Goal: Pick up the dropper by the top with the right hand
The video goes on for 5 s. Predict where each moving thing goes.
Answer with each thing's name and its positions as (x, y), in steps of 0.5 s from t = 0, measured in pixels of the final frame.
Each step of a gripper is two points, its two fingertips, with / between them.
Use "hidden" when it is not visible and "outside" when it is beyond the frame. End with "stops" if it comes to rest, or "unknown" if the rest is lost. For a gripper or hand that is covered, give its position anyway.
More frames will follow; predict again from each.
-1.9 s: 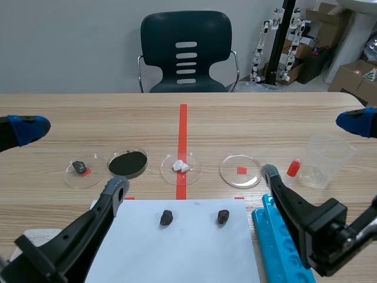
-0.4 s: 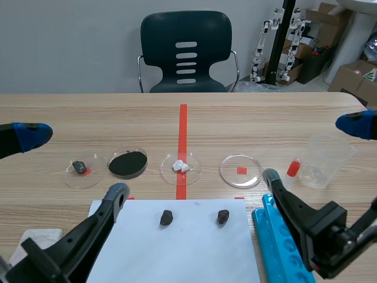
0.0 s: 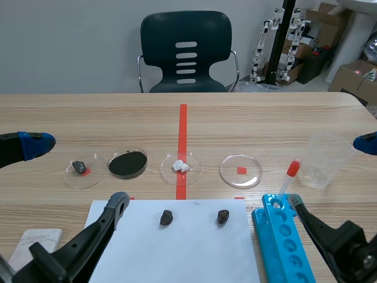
robot's right gripper: (297, 198)/(360, 145) (330, 219)/outside (347, 205)/outside (302, 194)/(349, 150) (288, 190)/(335, 149) (281, 188)/(325, 151) (281, 176)/(318, 145) (281, 174)/(316, 146) (281, 172)/(311, 149) (279, 178)/(308, 155) (281, 178)/(306, 159)

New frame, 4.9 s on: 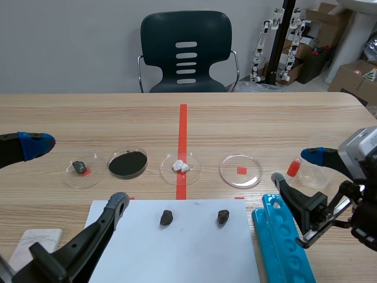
clear plastic dropper with red band: (285, 186) (285, 186) (286, 186) (286, 185) (286, 185) (286, 185) (286, 183) (286, 181) (287, 180) (293, 183) (304, 180)
robot's left gripper: (53, 149)/(117, 199) (53, 149)/(117, 199) (53, 149)/(117, 199) (53, 149)/(117, 199) (53, 149)/(117, 199) (53, 149)/(117, 199) (53, 149)/(117, 200) (60, 153)/(122, 206) (62, 155)/(124, 208) (75, 190)/(122, 251) (84, 200)/(118, 265)
robot's right gripper: (280, 178)/(307, 157) (284, 175)/(303, 161) (289, 172)/(299, 164) (291, 171)/(296, 167) (293, 169)/(294, 168) (293, 169)/(294, 168) (293, 165)/(294, 164) (296, 165)/(297, 164) (299, 166)/(300, 165) (304, 173)/(305, 172) (319, 171)/(320, 169)

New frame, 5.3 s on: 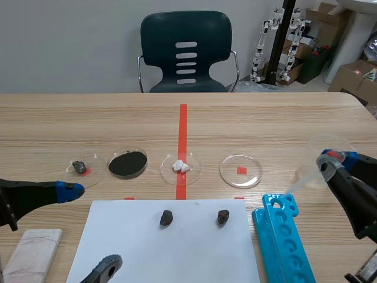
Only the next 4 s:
clear plastic dropper with red band: (312, 175) (335, 143) (337, 130) (321, 127) stops
robot's left gripper: (81, 200)/(112, 262) (74, 195)/(103, 258) (65, 180)/(91, 245) (64, 179)/(90, 243) (64, 179)/(90, 244) (65, 180)/(91, 247) stops
robot's right gripper: (328, 161)/(330, 160) (356, 124)/(357, 123) (362, 100)/(363, 99) (337, 102)/(338, 101) stops

